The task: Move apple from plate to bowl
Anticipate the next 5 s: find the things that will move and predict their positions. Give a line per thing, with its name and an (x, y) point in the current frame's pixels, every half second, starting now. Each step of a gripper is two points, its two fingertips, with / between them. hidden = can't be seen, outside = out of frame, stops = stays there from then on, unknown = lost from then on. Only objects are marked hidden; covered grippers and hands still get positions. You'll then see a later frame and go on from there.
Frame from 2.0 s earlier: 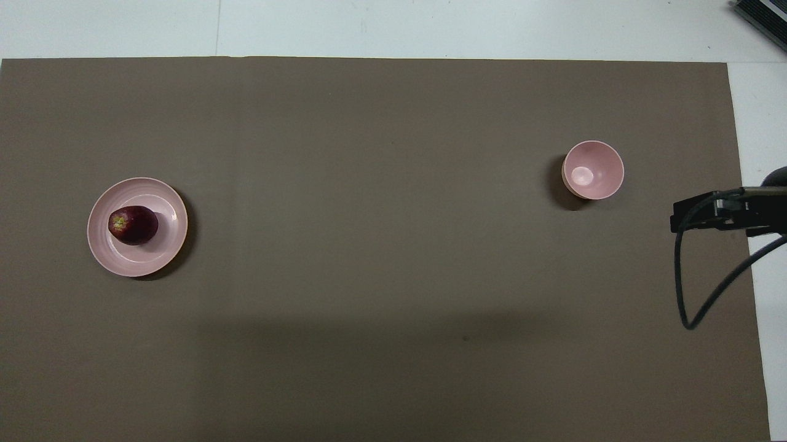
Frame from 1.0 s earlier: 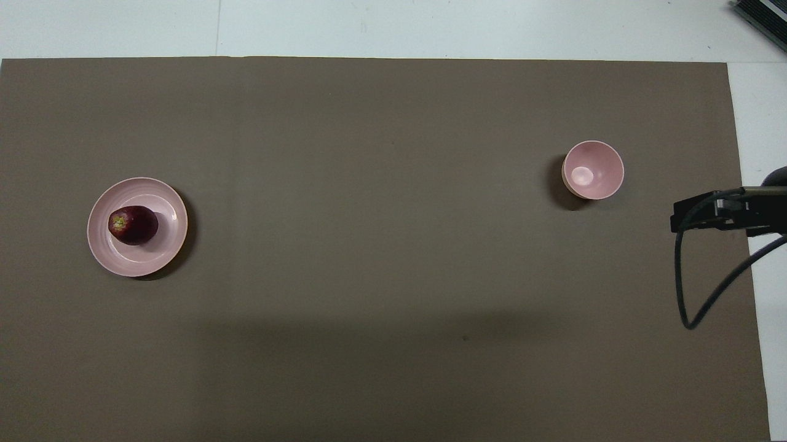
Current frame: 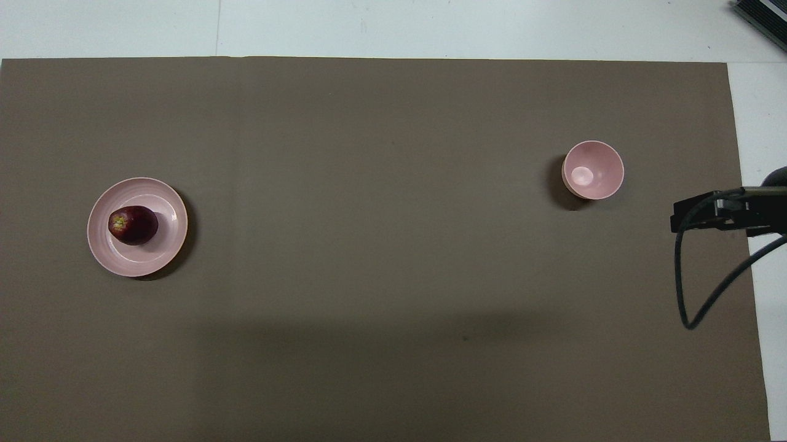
dark red apple: (133, 225) (133, 225) (133, 225) (133, 225) (133, 225) (133, 225) (132, 222) (126, 201) (189, 190) (299, 181) (360, 174)
robot's left gripper: outside (45, 204)/outside (96, 213)/(39, 206) (126, 222)/(76, 217) (146, 223)/(100, 218) (152, 219)/(107, 214) (151, 216)/(114, 212) (141, 194)/(101, 189) (208, 178)/(171, 182) (319, 160)/(287, 175) (375, 147)/(346, 168)
robot's right gripper: (748, 229)/(677, 224) (748, 229)/(677, 224) (748, 229)/(677, 224) (748, 229)/(677, 224) (755, 229)/(684, 224) (738, 236)/(673, 218) (663, 247)/(617, 207) (569, 242)/(539, 189) (474, 223)/(458, 158) (433, 215)/(429, 150) (407, 217)/(406, 156)

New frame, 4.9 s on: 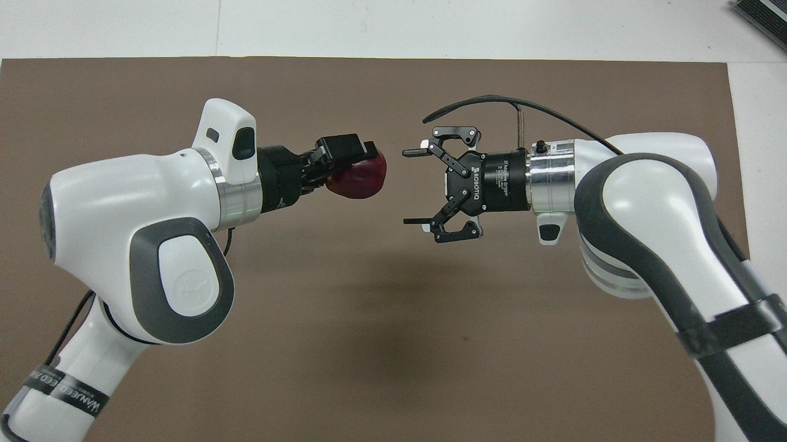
dark red apple: (357, 173) (379, 182) (388, 185) (406, 197) (412, 201) (432, 197) (522, 180) (542, 176) (611, 168) stops
robot's left gripper: (371, 147)/(343, 168) (397, 156)/(367, 176) (422, 171)/(390, 188) (430, 176)/(397, 193) (428, 172)/(388, 193) (405, 184)/(362, 199) (300, 209)/(252, 212) (207, 196)/(158, 191) (165, 184)/(110, 176) (64, 181)/outside (8, 197)/outside
robot's right gripper: (406, 218)/(406, 157) (407, 218)/(406, 157) (399, 224)/(397, 163) (403, 226)/(397, 172) (403, 227)/(397, 173) (429, 219)/(423, 167) (516, 202)/(508, 157) (574, 192)/(552, 157) (630, 174)/(597, 150) (619, 169)/(585, 150) (627, 168)/(589, 151)

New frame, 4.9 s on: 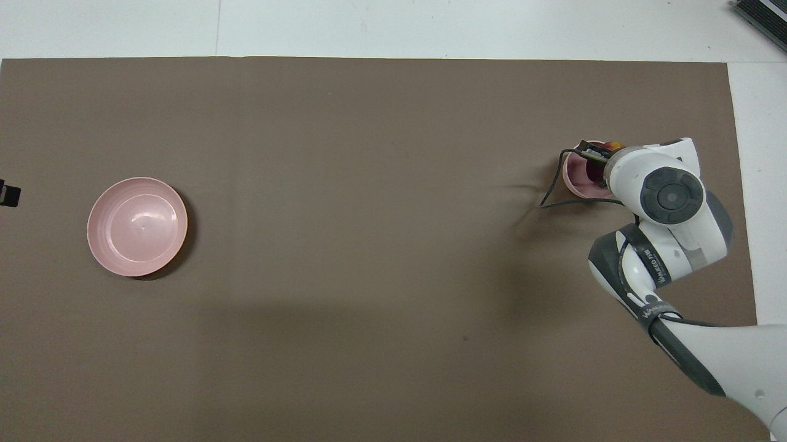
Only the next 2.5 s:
robot's left gripper: (10, 196)/outside (7, 202)/outside (9, 217)/outside (12, 233)/outside stops
robot's right gripper: (625, 167)/(591, 151) (625, 164)/(583, 145) (638, 167)/(589, 149) (705, 168)/(643, 163) (746, 210)/(676, 203) (756, 232)/(685, 223)

